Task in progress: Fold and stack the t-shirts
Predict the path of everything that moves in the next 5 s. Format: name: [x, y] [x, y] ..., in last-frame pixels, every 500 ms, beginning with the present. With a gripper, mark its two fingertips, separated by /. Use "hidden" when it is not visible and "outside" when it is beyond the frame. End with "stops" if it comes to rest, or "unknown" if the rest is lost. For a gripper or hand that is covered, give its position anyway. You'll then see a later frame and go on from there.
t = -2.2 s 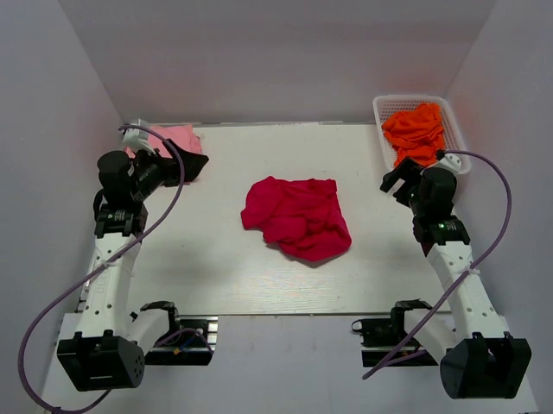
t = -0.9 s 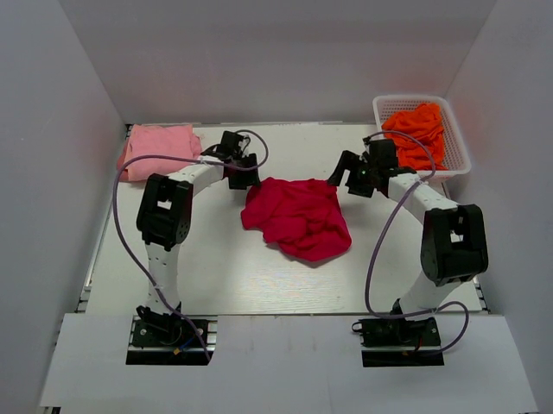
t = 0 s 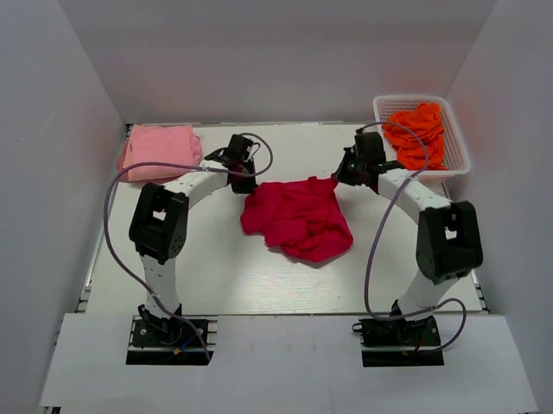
red t-shirt: [299, 219] [289, 176] [286, 148] [280, 196] [275, 248] [275, 261] [275, 258] [277, 233] [279, 213] stops
robot's left gripper: [254, 192]/[254, 192] [235, 139]/[235, 139] [197, 92]/[197, 92] [197, 99]/[197, 99] [243, 173]/[268, 171] [225, 220]/[252, 214] [213, 261]/[239, 251] [230, 194]/[255, 190] [210, 198]/[236, 191] [207, 211]/[231, 200] [210, 206]/[234, 197]
robot's right gripper: [334, 177]/[334, 177] [392, 123]/[392, 123] [473, 87]/[473, 87] [512, 101]/[512, 101] [379, 185]/[399, 192] [357, 184]/[384, 191] [327, 208]/[349, 215] [335, 222]/[357, 230] [333, 182]/[356, 190] [338, 192]/[360, 201] [340, 201]/[362, 210]

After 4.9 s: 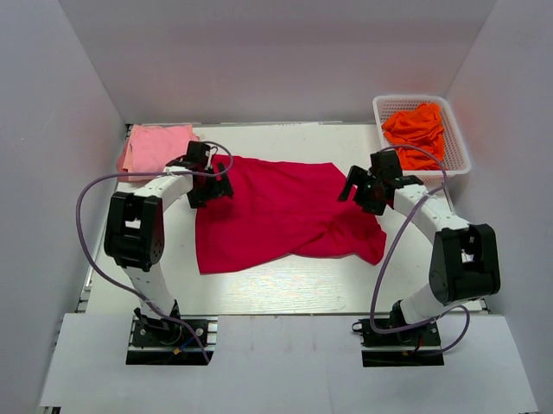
robot's left gripper: [208, 206]/[232, 197] [212, 198]/[235, 191] [214, 204]/[237, 198] [218, 209]/[235, 205] [221, 211]/[236, 207] [216, 200]/[233, 196] [209, 208]/[227, 205] [218, 210]/[232, 208] [225, 207]/[227, 206] [222, 199]/[222, 199] [218, 181]/[218, 181]
robot's right gripper: [339, 200]/[362, 209] [340, 203]/[362, 213] [339, 203]/[361, 213] [339, 207]/[362, 217] [340, 209]/[362, 219] [340, 210]/[362, 219] [340, 212]/[363, 222] [340, 213]/[363, 223] [340, 213]/[363, 223] [347, 213]/[370, 222] [364, 218]/[383, 226]

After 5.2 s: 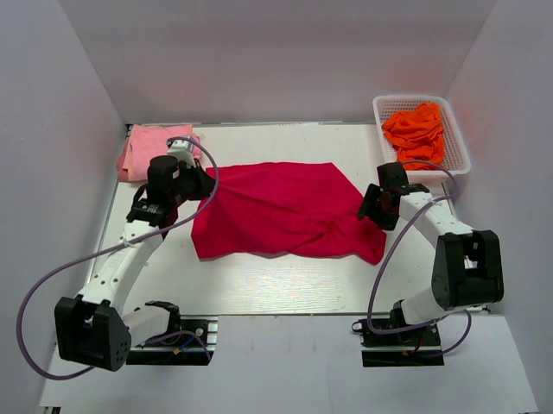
red t-shirt: [284, 213] [284, 213] [286, 209] [292, 183] [311, 177] [313, 229] [296, 251] [287, 235] [287, 196] [291, 136] [307, 138]
robot's left gripper: [215, 181]/[215, 181] [216, 185]/[216, 185] [212, 179]/[212, 179] [179, 130]/[179, 130] [115, 113]/[115, 113] [82, 153]/[82, 153] [186, 155]/[186, 155] [205, 164]/[205, 164] [207, 133]/[207, 133] [182, 74]/[182, 74] [145, 66]/[145, 66]
robot's right gripper: [361, 219]/[378, 226] [360, 225]/[366, 228] [380, 190]/[380, 190] [427, 137]/[427, 137] [518, 101]/[518, 101] outside [406, 161]/[406, 161] [373, 159]/[373, 159] [372, 125]/[372, 125] [408, 74]/[408, 74] [466, 68]/[466, 68]

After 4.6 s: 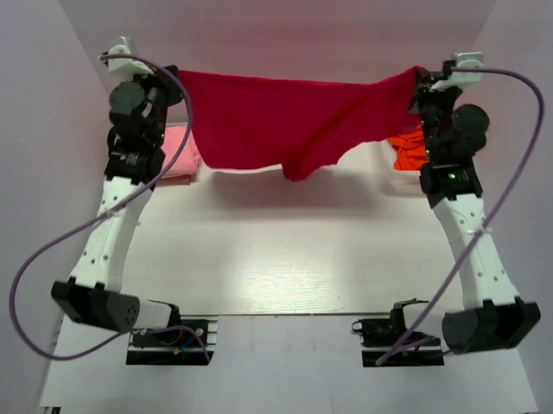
red t-shirt: [290, 120] [313, 145] [304, 236] [297, 232] [291, 225] [294, 224] [295, 225] [296, 226] [296, 226] [300, 229] [303, 234]
robot's left gripper: [172, 65]/[172, 65] [136, 76]/[136, 76] [123, 150]/[123, 150] [176, 160]/[176, 160] [202, 151]/[202, 151] [201, 135]/[224, 123] [227, 194]/[249, 182] [228, 246]/[252, 235] [221, 256]/[246, 245] [211, 259]/[235, 246] [205, 259]/[230, 246]
robot's right gripper: [421, 67]/[421, 67] [485, 78]/[485, 78] [510, 145]/[510, 145] [423, 147]/[423, 147] [377, 138]/[377, 138] [350, 112]/[375, 112] [360, 177]/[385, 185] [362, 261]/[376, 269] [362, 273]/[362, 273] [391, 261]/[391, 261] [413, 268]/[413, 268]

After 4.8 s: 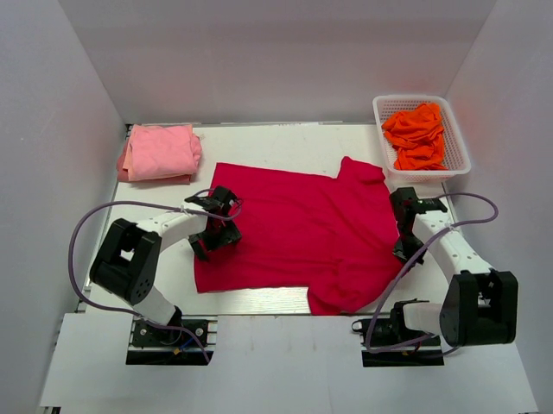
red t-shirt: [303, 234] [302, 235] [301, 235] [300, 235] [298, 229] [289, 209] [289, 209] [289, 209] [290, 209] [294, 217] [295, 220]
robot's left gripper: [207, 260]/[231, 246] [202, 259]/[225, 244] [199, 224]/[226, 213] [220, 197]/[245, 189] [209, 183]/[231, 173] [201, 168]/[223, 158] [200, 196]/[225, 184] [200, 237]/[223, 223] [200, 240]/[223, 226] [198, 240]/[221, 226] [194, 224]/[218, 210]
robot's right gripper: [410, 268]/[410, 268] [416, 264]/[418, 265] [395, 222]/[421, 236] [354, 200]/[379, 206] [337, 173]/[359, 178] [324, 149]/[346, 150] [343, 204]/[369, 211] [328, 282]/[353, 292] [344, 291]/[344, 291] [362, 313]/[362, 313] [346, 283]/[373, 300]

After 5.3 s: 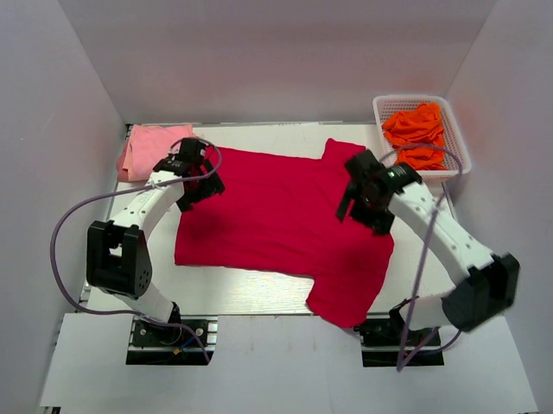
robot's right gripper: [344, 222]/[372, 234] [348, 188]/[374, 193] [377, 207]/[391, 212] [367, 201]/[367, 201] [322, 207]/[327, 208] [326, 198]/[349, 202] [343, 211]/[356, 211] [371, 213]/[371, 213] [384, 206]/[400, 210] [349, 199]/[363, 203] [350, 217]/[350, 217]

